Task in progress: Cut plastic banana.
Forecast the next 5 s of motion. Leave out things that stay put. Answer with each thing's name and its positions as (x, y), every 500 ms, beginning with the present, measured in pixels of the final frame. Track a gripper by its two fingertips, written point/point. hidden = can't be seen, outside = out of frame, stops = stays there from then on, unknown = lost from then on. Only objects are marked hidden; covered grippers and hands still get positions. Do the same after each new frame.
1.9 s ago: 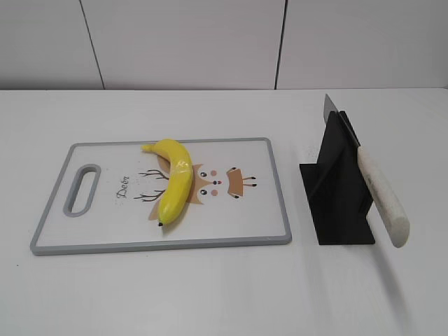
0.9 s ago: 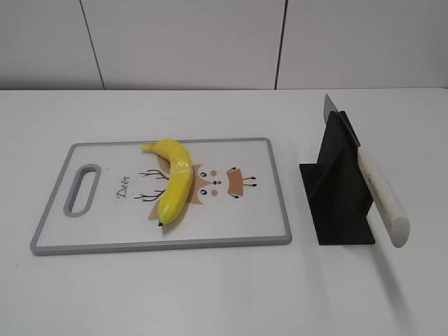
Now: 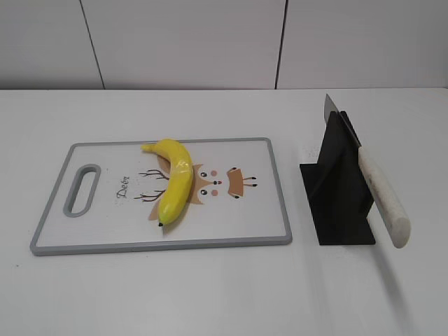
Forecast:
white-handled knife: (365, 168) (365, 168) (365, 168) (366, 168) (373, 152) (378, 101) (336, 53) (245, 59) (203, 91) (196, 92) (199, 128)
robot's left gripper: outside outside outside outside outside outside outside outside/(9, 59) (125, 59)/(122, 99) (139, 97)/(139, 100) (149, 141)/(149, 141)
robot's right gripper: outside outside (362, 200)/(409, 196) (359, 226)/(395, 222) (368, 220)/(382, 220) (398, 150)/(414, 151) (371, 89)/(381, 82) (296, 83)/(298, 74) (268, 114)/(266, 105) (261, 109)/(260, 100) (258, 143)/(257, 135)

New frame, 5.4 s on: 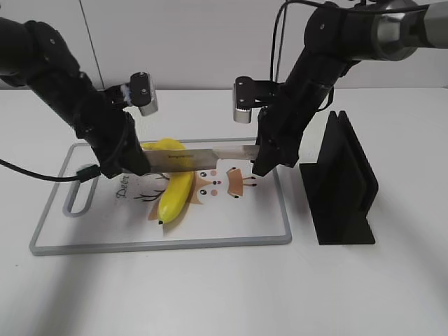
white-handled knife: (202, 158) (200, 136) (193, 97) (218, 65) (243, 33) (284, 29) (346, 63) (386, 95) (375, 118) (371, 127) (369, 155)
robot's left gripper: (156, 171)/(156, 172) (150, 144)/(150, 145) (136, 104)/(136, 104) (144, 63)/(146, 102) (57, 16)/(91, 40) outside outside outside stops
robot's right gripper: (257, 177)/(256, 170) (259, 153)/(259, 145) (265, 119)/(264, 110) (270, 120)/(269, 112) (277, 57)/(284, 52) (298, 24)/(309, 22) (394, 79)/(410, 78) (396, 136)/(411, 136) (378, 159)/(392, 158) (373, 152)/(387, 153) (375, 198)/(389, 198)

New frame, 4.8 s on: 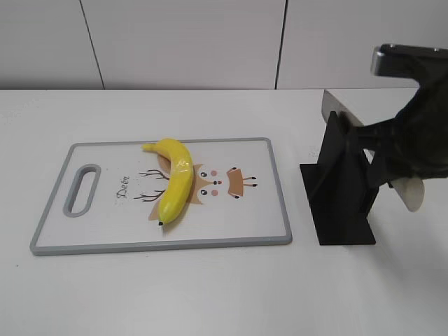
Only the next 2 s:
white-handled knife: (371, 149) (366, 168) stops
robot's right gripper: (376, 186)/(391, 186) (368, 213)/(394, 216) (397, 177)/outside outside outside

